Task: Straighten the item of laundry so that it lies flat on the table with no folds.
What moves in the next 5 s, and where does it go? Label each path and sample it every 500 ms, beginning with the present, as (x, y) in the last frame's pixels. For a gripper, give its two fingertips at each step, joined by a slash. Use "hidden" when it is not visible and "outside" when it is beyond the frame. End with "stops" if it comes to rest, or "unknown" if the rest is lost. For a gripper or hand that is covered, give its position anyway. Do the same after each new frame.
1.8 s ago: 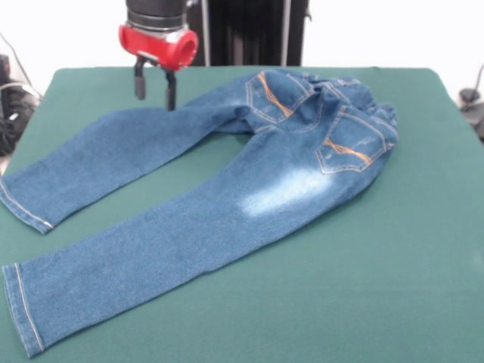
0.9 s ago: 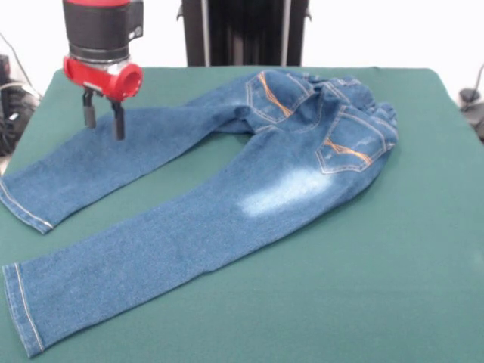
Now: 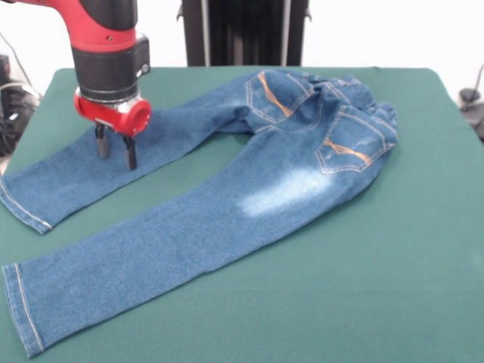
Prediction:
gripper: (134, 173)/(114, 165) (132, 173)/(115, 166) (121, 170)/(121, 170) (121, 170)/(121, 170) (117, 172)/(117, 172) (102, 186)/(102, 186) (99, 190)/(99, 190) (98, 190)/(98, 190) (95, 197)/(95, 197) (92, 210)/(79, 203) (86, 212)/(65, 200)

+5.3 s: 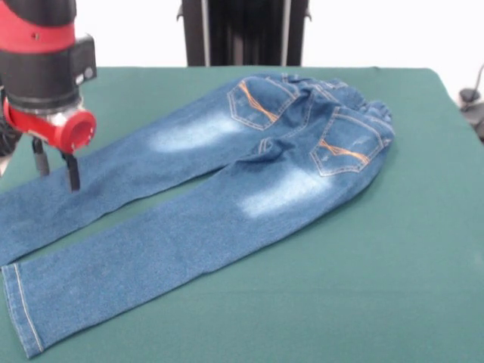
gripper: (79, 197)/(57, 186) (85, 149)/(61, 138) (125, 123)/(99, 113) (193, 112)/(166, 105) (252, 104)/(223, 98) (236, 92)/(209, 86) (191, 104)/(168, 97) (211, 104)/(189, 97) (238, 97)/(215, 92) (254, 98)/(231, 93) (279, 106)/(256, 103)

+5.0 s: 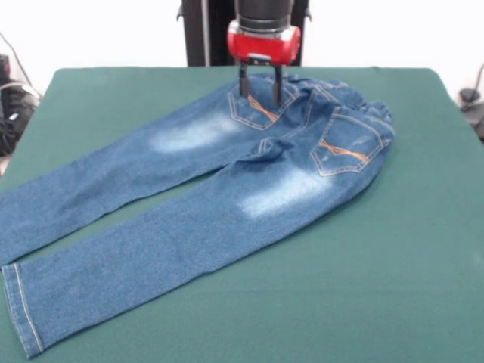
gripper: (274, 105)/(251, 101) (296, 102)/(273, 99) (299, 85)/(277, 82) (298, 81)/(277, 78) (300, 65)/(278, 63) (307, 44)/(285, 42) (314, 49)/(293, 47) (315, 64)/(295, 61) (312, 69)/(292, 65) (311, 82)/(290, 78) (308, 104)/(287, 99)

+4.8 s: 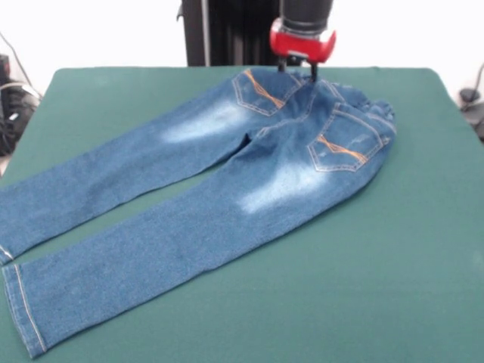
blue denim jeans: (185, 194) (185, 195) (184, 195) (183, 194) (180, 192) (179, 191) (184, 182) (191, 173) stops
gripper: (309, 97)/(288, 92) (305, 112)/(287, 107) (294, 109)/(294, 109) (287, 105)/(287, 105) (275, 99)/(275, 99) (277, 100)/(277, 100) (292, 88)/(292, 88) (297, 79)/(297, 79) (305, 73)/(285, 71) (298, 61)/(278, 58) (296, 49)/(276, 44)

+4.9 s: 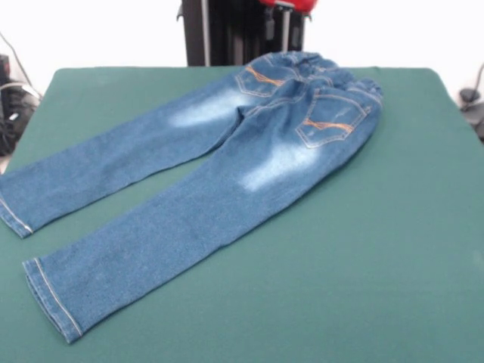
gripper: (295, 51)/(275, 46) (308, 54)/(287, 48) (328, 78)/(305, 71) (349, 102)/(325, 95) (374, 110)/(348, 103) (380, 127)/(353, 120) (341, 144)/(319, 135) (326, 148)/(305, 139) (329, 147)/(308, 139) (356, 126)/(332, 119) (374, 114)/(348, 108)

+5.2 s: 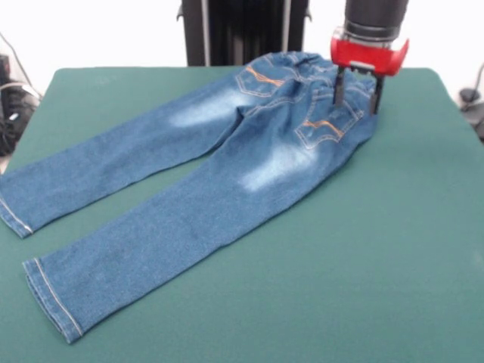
gripper: (370, 118)/(345, 111) (344, 137)/(321, 130) (338, 144)/(316, 137) (354, 133)/(330, 127) (379, 109)/(352, 103) (364, 119)/(339, 112) (353, 134)/(330, 128) (361, 139)/(337, 133) (364, 138)/(341, 132) (383, 132)/(358, 127) (395, 127)/(369, 123)

